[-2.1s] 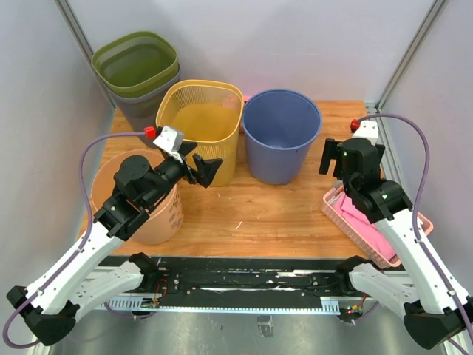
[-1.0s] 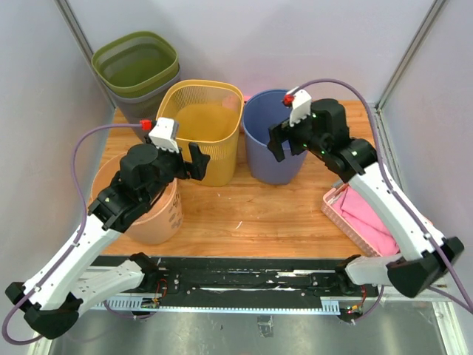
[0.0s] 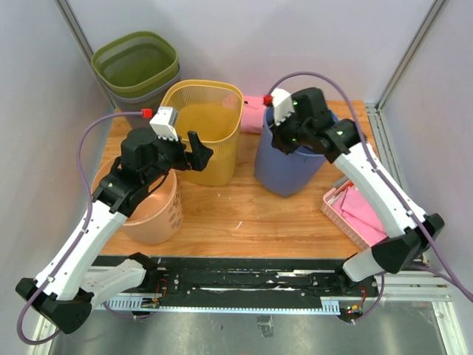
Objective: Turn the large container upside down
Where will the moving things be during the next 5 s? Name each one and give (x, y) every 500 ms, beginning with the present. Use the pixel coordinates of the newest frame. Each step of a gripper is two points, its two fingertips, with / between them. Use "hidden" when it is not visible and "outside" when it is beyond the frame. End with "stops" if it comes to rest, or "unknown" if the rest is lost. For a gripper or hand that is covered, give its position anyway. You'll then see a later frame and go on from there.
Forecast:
blue round bin: (293, 148) (281, 151) (271, 154) (273, 159) (275, 164) (276, 167) (276, 169) (276, 167) (275, 165) (274, 161) (274, 160)
yellow slotted bin: (201, 130) (197, 130) (191, 131) (190, 130) stops
robot's left gripper: (186, 146)/(212, 150) (195, 137)/(219, 141) (202, 134)/(225, 139) (209, 138)/(231, 143) (217, 176)/(238, 180) (220, 186)/(239, 191) (225, 184)/(244, 189) (221, 181)/(241, 185) (222, 188)/(242, 191) (230, 187)/(249, 189) (238, 183)/(256, 185)
robot's right gripper: (274, 143)/(275, 142) (295, 129)/(296, 129) (292, 126)/(292, 126) (298, 126)/(298, 127) (299, 139)/(305, 144) (307, 145)/(323, 150) (312, 145)/(329, 148) (310, 148)/(327, 148) (312, 148)/(323, 148) (310, 143)/(313, 143) (314, 137)/(316, 137)

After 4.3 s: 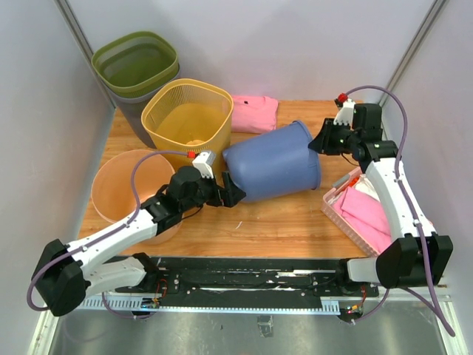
blue round bin: (274, 162) (274, 161) (274, 159) (274, 158) (274, 157) (274, 157) (274, 158) (275, 158) (276, 158) (285, 155) (292, 152)
robot's left gripper: (225, 190)/(245, 193) (237, 187)/(253, 189) (231, 176)/(252, 175) (231, 171)/(251, 170) (230, 171)/(251, 170) (223, 185)/(247, 182) (222, 187)/(245, 182) (227, 185)/(247, 183) (235, 181)/(253, 180) (244, 174)/(262, 177) (282, 145)/(297, 155)
robot's right gripper: (310, 145)/(314, 145) (312, 139)/(314, 139) (310, 138)/(312, 138) (309, 138)/(311, 138) (310, 138)/(312, 138) (311, 139)/(312, 139) (313, 142)/(315, 142) (312, 142)/(313, 142) (312, 142)/(313, 142) (320, 136)/(322, 137) (325, 134)/(326, 135)

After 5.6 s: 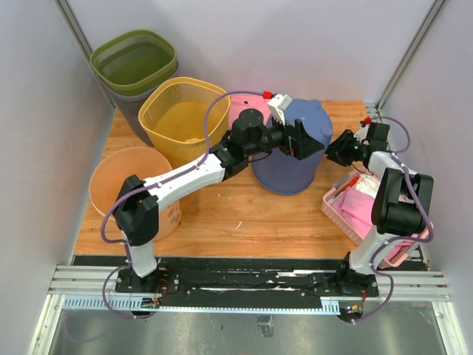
blue round bin: (293, 146) (285, 142) (282, 143) (300, 133) (317, 124) (324, 121) stops
yellow slotted bin: (186, 129) (186, 129) (186, 129) (186, 129) (186, 129) (198, 134) (227, 145) (250, 156) (254, 165) (253, 164) (250, 163)
robot's left gripper: (307, 137)/(324, 146) (271, 134)/(292, 144) (179, 132)/(208, 131) (178, 131)/(208, 129) (202, 118)/(231, 121) (224, 128)/(229, 129) (251, 123)/(251, 124) (239, 123)/(239, 123) (214, 140)/(228, 138) (199, 133)/(221, 134) (205, 135)/(215, 135)
robot's right gripper: (321, 151)/(327, 156) (343, 144)/(356, 151) (263, 131)/(280, 124) (262, 133)/(280, 127) (284, 121)/(303, 118) (303, 136)/(324, 134) (323, 136)/(347, 134) (324, 140)/(348, 137) (315, 164)/(338, 160) (293, 183)/(309, 188) (292, 168)/(300, 176)

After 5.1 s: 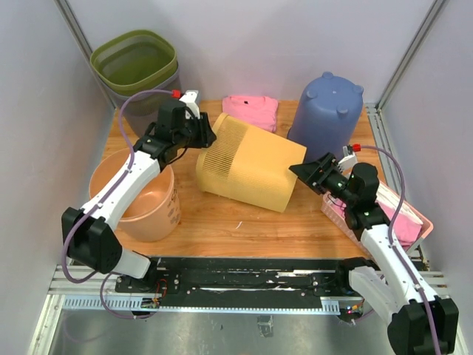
yellow slotted bin: (249, 163) (247, 161) (248, 163) (247, 162) (247, 161) (247, 160) (257, 161) (268, 163) (273, 163) (266, 155) (250, 135)
peach capybara bucket: (137, 194) (137, 194) (137, 194) (137, 194) (137, 194) (137, 194) (137, 194) (137, 194) (137, 194) (142, 190) (155, 181)
robot's left gripper: (206, 136)/(215, 137) (212, 136)/(224, 136) (202, 134)/(220, 134) (204, 136)/(211, 136) (207, 134)/(212, 134) (206, 131)/(210, 131) (218, 135)/(223, 135) (216, 131)/(236, 130) (154, 139)/(184, 134) (159, 186)/(184, 183) (178, 170)/(179, 170)
robot's right gripper: (291, 167)/(298, 174) (297, 147)/(302, 151) (294, 166)/(304, 173) (290, 169)/(299, 177) (287, 165)/(293, 173) (288, 161)/(292, 167) (270, 137)/(274, 138) (239, 118)/(247, 120) (299, 142)/(320, 136) (294, 179)/(314, 175) (262, 138)/(277, 139)

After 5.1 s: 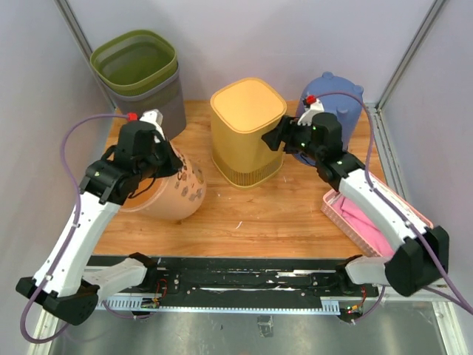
peach capybara bucket: (157, 180) (187, 184) (217, 197) (235, 205) (234, 206) (232, 204) (231, 200) (259, 219) (269, 210) (268, 208) (272, 210)
robot's left gripper: (180, 163)/(181, 163) (202, 165)/(202, 165) (223, 190)/(223, 190) (214, 185)/(230, 181) (193, 175)/(214, 177) (197, 179)/(205, 179) (199, 170)/(205, 170) (214, 181)/(222, 181) (220, 178)/(228, 177) (201, 143)/(220, 142) (239, 207)/(257, 208)
robot's right gripper: (264, 135)/(280, 136) (312, 147)/(334, 148) (311, 170)/(333, 171) (295, 188)/(312, 191) (283, 193)/(292, 201) (275, 189)/(279, 200) (274, 185)/(276, 195) (278, 164)/(283, 165) (252, 169)/(266, 169) (311, 165)/(338, 166) (300, 171)/(316, 177)

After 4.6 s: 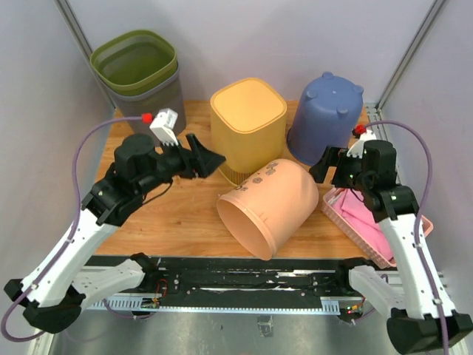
yellow slotted bin: (248, 132) (248, 132) (248, 132) (248, 132) (248, 132) (248, 132) (247, 130) (241, 124) (235, 121) stops
peach capybara bucket: (268, 208) (273, 211) (272, 212) (266, 219) (263, 224) (261, 219) (259, 202) (266, 182) (281, 172) (290, 171) (287, 172)
robot's left gripper: (207, 157)/(226, 157) (240, 207)/(258, 208) (244, 211)/(255, 210) (229, 209)/(246, 207) (214, 226)/(233, 222) (227, 228)/(239, 224) (230, 215)/(231, 214) (228, 212)/(230, 211) (232, 206)/(233, 206) (232, 189)/(244, 186) (230, 183)/(246, 177)
robot's right gripper: (311, 169)/(336, 172) (299, 172)/(313, 178) (298, 175)/(311, 180) (296, 180)/(306, 185) (291, 187)/(300, 192) (290, 187)/(299, 193) (293, 184)/(302, 189) (289, 168)/(299, 168) (246, 196)/(254, 190) (303, 162)/(327, 160) (275, 186)/(290, 186)

